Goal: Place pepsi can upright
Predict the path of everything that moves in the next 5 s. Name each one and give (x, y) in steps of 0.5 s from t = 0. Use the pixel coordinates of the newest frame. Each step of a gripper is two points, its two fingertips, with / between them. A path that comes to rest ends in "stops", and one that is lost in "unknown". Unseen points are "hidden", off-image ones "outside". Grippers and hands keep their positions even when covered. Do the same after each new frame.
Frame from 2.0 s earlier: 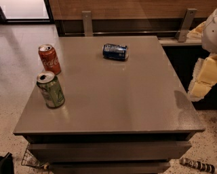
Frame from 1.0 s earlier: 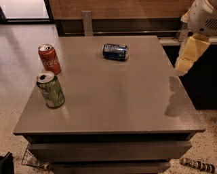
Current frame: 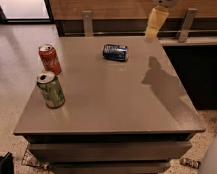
robot gripper with yellow fingers: (149, 41)/(156, 2) (141, 41)/(149, 8) (134, 41)/(142, 15) (127, 40)/(135, 16) (123, 40)/(130, 17) (118, 45)/(121, 24) (115, 50)/(117, 30) (113, 55)/(115, 35) (111, 60)/(114, 39) (108, 62)/(112, 43) (109, 63)/(112, 46)

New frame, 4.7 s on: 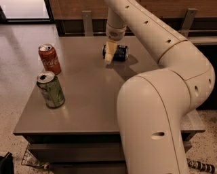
blue pepsi can: (115, 53) (115, 53) (115, 52) (115, 52) (115, 52) (121, 49) (126, 46) (131, 38) (129, 33) (126, 30) (120, 34)
robot gripper with yellow fingers: (108, 63)/(112, 44) (110, 63)/(113, 46) (111, 62)/(113, 47) (112, 60)/(113, 48) (112, 59)/(114, 48) (117, 56)/(120, 45) (123, 53)/(127, 42) (127, 45)/(130, 35) (124, 40)/(127, 28) (121, 36)/(124, 24) (114, 40)/(118, 28)

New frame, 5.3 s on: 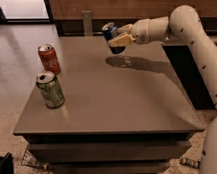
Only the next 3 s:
blue pepsi can: (114, 38) (108, 40) (105, 42) (105, 45) (107, 48) (108, 47) (109, 46)
robot gripper with yellow fingers: (108, 44)/(113, 32) (102, 45)/(107, 34) (99, 46)/(105, 36) (100, 49)/(105, 39) (101, 52)/(107, 42) (101, 52)/(108, 42) (101, 53)/(109, 41)

